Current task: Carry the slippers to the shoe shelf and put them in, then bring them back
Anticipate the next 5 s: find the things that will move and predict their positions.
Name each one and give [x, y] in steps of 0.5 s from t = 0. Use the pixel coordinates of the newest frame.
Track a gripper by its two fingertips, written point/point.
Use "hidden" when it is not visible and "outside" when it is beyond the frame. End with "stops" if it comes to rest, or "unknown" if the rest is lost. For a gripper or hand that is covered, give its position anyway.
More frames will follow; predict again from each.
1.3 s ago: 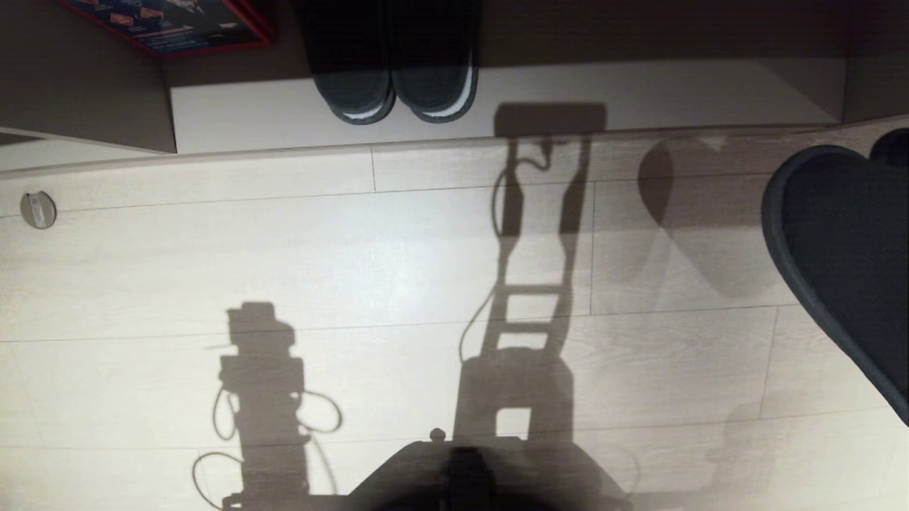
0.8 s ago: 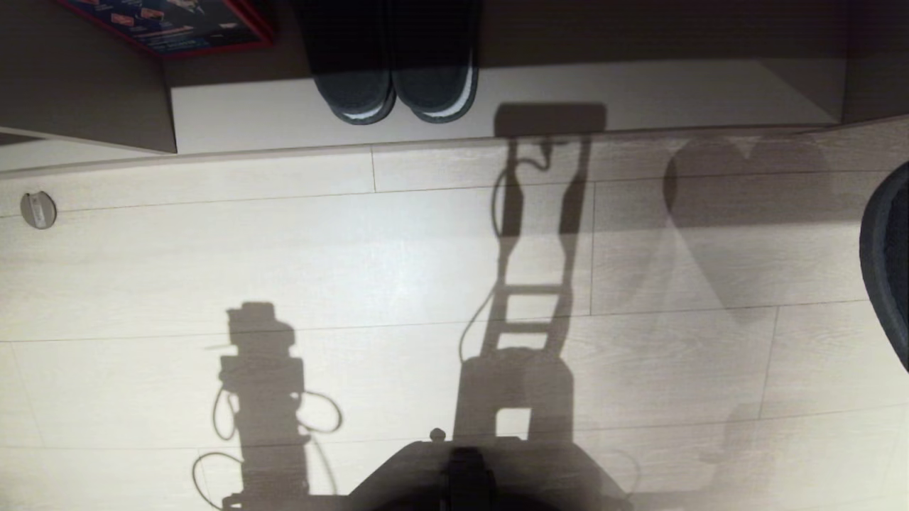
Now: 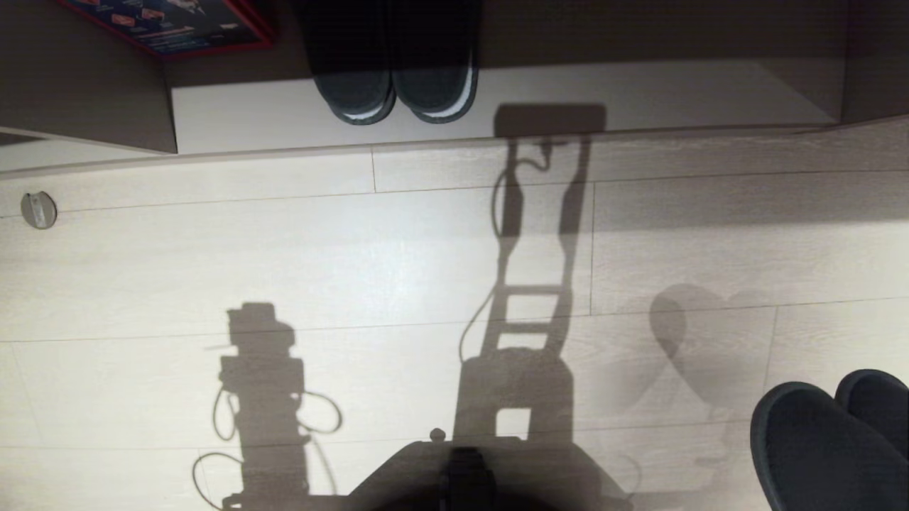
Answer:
dark grey slipper: [845, 483] [839, 487] stops
dark grey slipper: [892, 433] [888, 442] [884, 451] [883, 457] stops

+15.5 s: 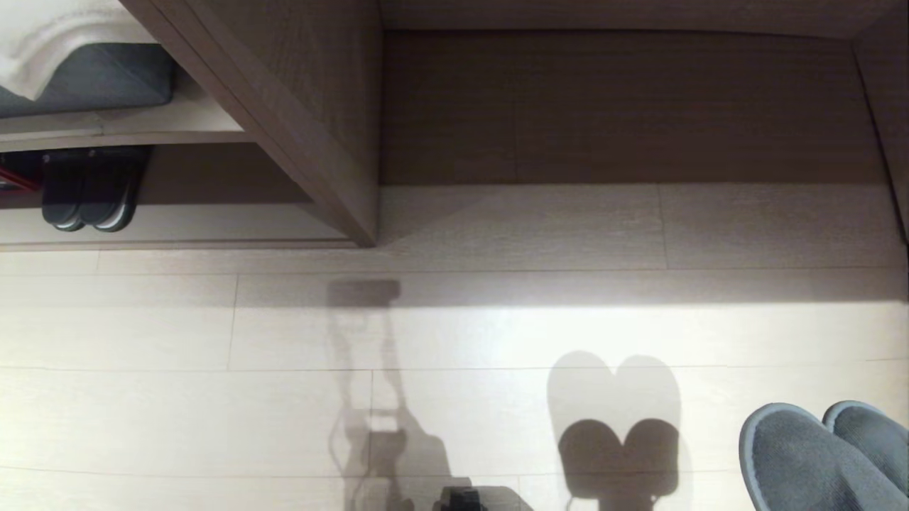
dark grey slipper: [837, 493] [837, 493] [837, 493] [837, 493] [851, 477] [814, 358] [739, 173] [700, 191] [661, 210] [631, 224] [631, 224]
dark grey slipper: [886, 458] [886, 458] [886, 458] [886, 458] [893, 427] [871, 310] [827, 148] [786, 167] [744, 186] [712, 202] [712, 202]
robot's right gripper: outside outside outside outside outside outside [794, 147]/[796, 146] [735, 147]/[737, 146] [694, 207]/[696, 207] [663, 225]/[705, 219] [661, 234]/[725, 223]

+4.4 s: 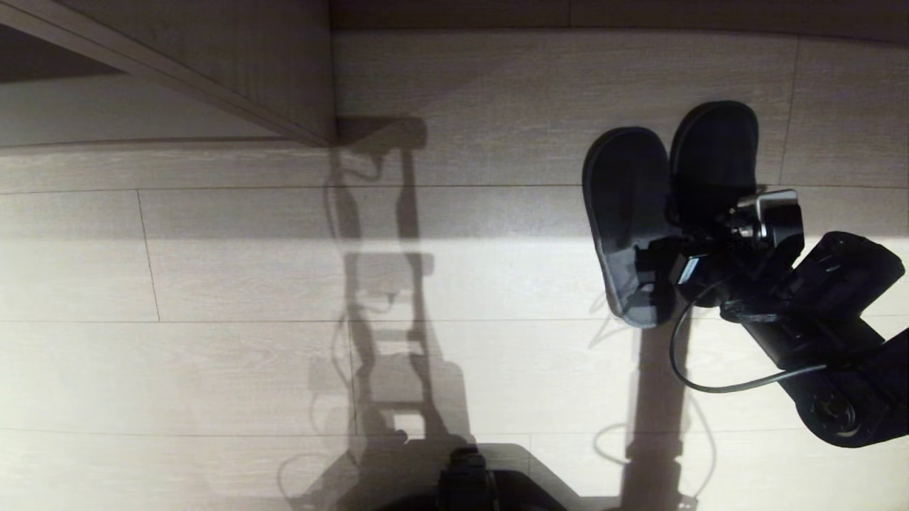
dark grey slipper: [631, 224] [631, 224] [631, 224] [631, 224] [631, 224] [631, 224] [631, 225] [615, 239] [597, 259] [583, 279] [572, 299]
dark grey slipper: [712, 202] [712, 202] [712, 202] [712, 202] [712, 202] [712, 202] [711, 203] [688, 220] [661, 241] [639, 263] [623, 285]
robot's right gripper: [666, 224]/[702, 218] [662, 226]/[722, 217] [670, 265]/[744, 249] [753, 261]/[811, 249] outside outside outside stops

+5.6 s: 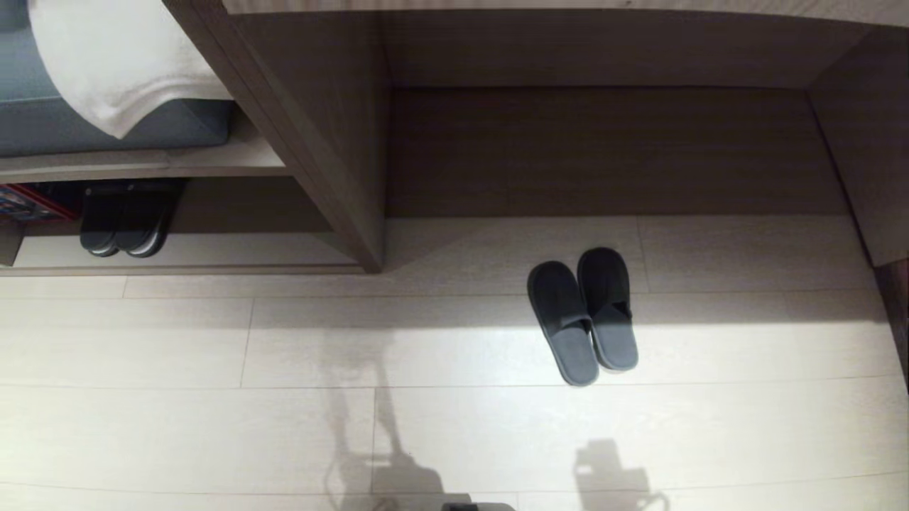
dark grey slipper: [562, 322] [556, 341] [551, 361] [548, 380] [545, 400] [543, 422] [542, 443] [541, 464] [541, 468] [550, 468] [578, 467]
dark grey slipper: [608, 308] [599, 328] [591, 348] [586, 368] [581, 388] [578, 409] [576, 432] [574, 452] [575, 456] [583, 456] [609, 454]

